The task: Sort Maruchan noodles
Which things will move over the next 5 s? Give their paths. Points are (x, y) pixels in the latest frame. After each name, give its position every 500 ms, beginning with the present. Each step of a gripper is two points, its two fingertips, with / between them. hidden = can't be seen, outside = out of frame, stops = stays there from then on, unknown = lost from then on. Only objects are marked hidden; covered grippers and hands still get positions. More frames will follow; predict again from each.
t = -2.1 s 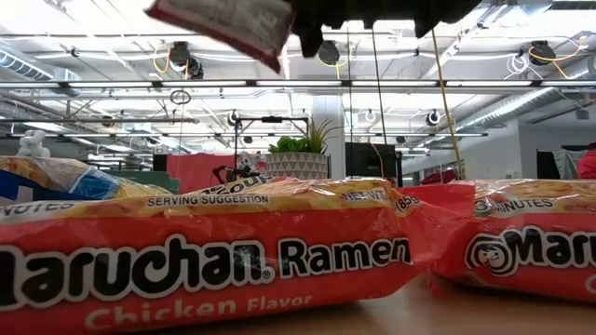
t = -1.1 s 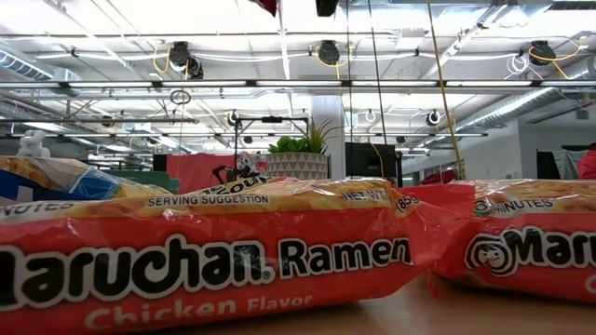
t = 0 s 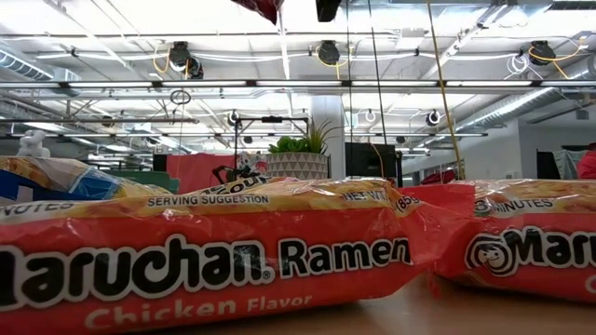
robot's right gripper: outside outside outside outside outside outside outside outside outside outside outside/(388, 1)

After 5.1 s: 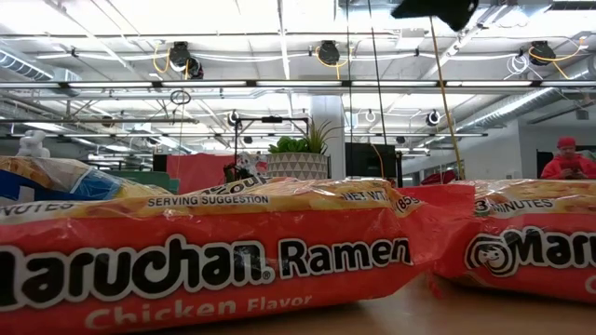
orange Maruchan ramen packet: (551, 238) (551, 238) (551, 238) (551, 238) (551, 238) (553, 239) (554, 240) (559, 238) (483, 195) (400, 156) (378, 121)
robot's right gripper: outside/(394, 12) (357, 37)/(367, 66) (339, 94)/(348, 122) (530, 132)/(477, 160) outside outside outside outside (511, 168)/(511, 168) (410, 91)/(410, 91) (387, 43)/(387, 43)

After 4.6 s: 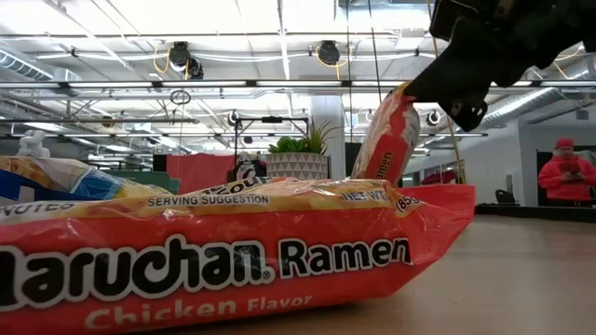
orange Maruchan ramen packet: (385, 149) (374, 108) (355, 59) (338, 60) (308, 46) (299, 33) (298, 33) (296, 35) (294, 39) (270, 43) (230, 65)
robot's left gripper: outside outside outside outside outside (277, 1)/outside (274, 37)/outside (271, 41)/outside (271, 55)/(254, 35) (248, 42)/(235, 25) (195, 52)/(193, 49)
robot's right gripper: (405, 92)/(405, 92) (384, 22)/(384, 22) outside outside outside outside outside outside outside outside outside

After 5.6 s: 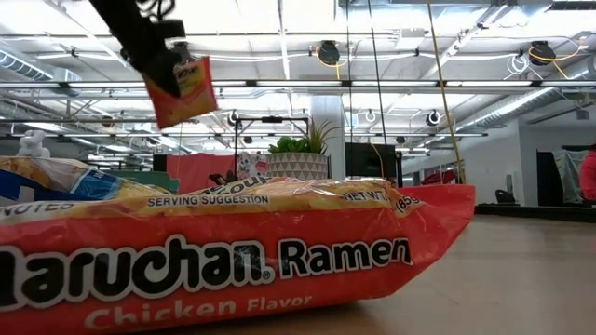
orange Maruchan ramen packet: (181, 91) (160, 139) (151, 164) (156, 170) hidden hidden hidden hidden hidden hidden hidden
robot's left gripper: (172, 93)/(177, 96) (150, 135)/(153, 140) (137, 155)/(136, 160) (146, 162)/(147, 165) (137, 150)/(141, 160) (163, 135)/(171, 141) (191, 118)/(198, 118) (193, 108)/(196, 103) (194, 92)/(193, 83) stops
robot's right gripper: outside outside outside outside outside outside (340, 30)/(346, 40) (295, 112)/(306, 119) (292, 195)/(309, 193) (283, 225)/(307, 220) (285, 225)/(309, 221)

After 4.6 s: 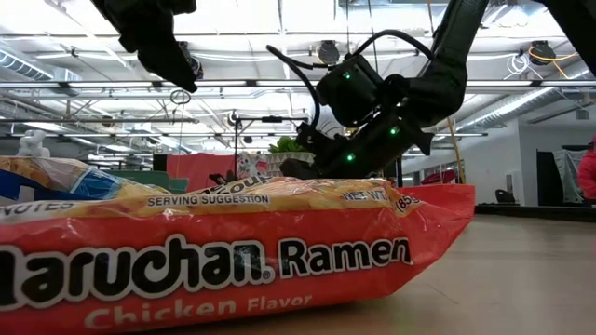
robot's right gripper: (284, 225)/(308, 221) (285, 225)/(310, 221) (293, 225)/(308, 223) (298, 224)/(299, 224) (293, 220)/(293, 220) (287, 218)/(298, 217) (272, 228)/(282, 228) (278, 217)/(278, 217) (278, 140)/(278, 140) (274, 179)/(275, 179) (262, 200)/(262, 200)

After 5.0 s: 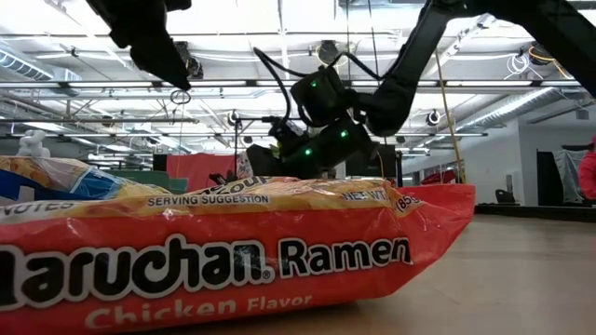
robot's left gripper: (189, 90)/(186, 79) (177, 87)/(171, 73) (175, 84)/(165, 70) (183, 86)/(176, 75) (189, 86)/(183, 76) (187, 87)/(180, 76) (187, 87)/(180, 76) (195, 93)/(189, 86) (225, 110)/(216, 113) (240, 140)/(236, 174) (240, 159)/(247, 195)
robot's right gripper: (262, 200)/(262, 200) (273, 193)/(273, 193) (317, 160)/(318, 160) (326, 204)/(343, 210) (299, 205)/(322, 210) (283, 219)/(307, 223) (303, 223)/(305, 223) (294, 180)/(294, 180) (298, 163)/(298, 163) stops

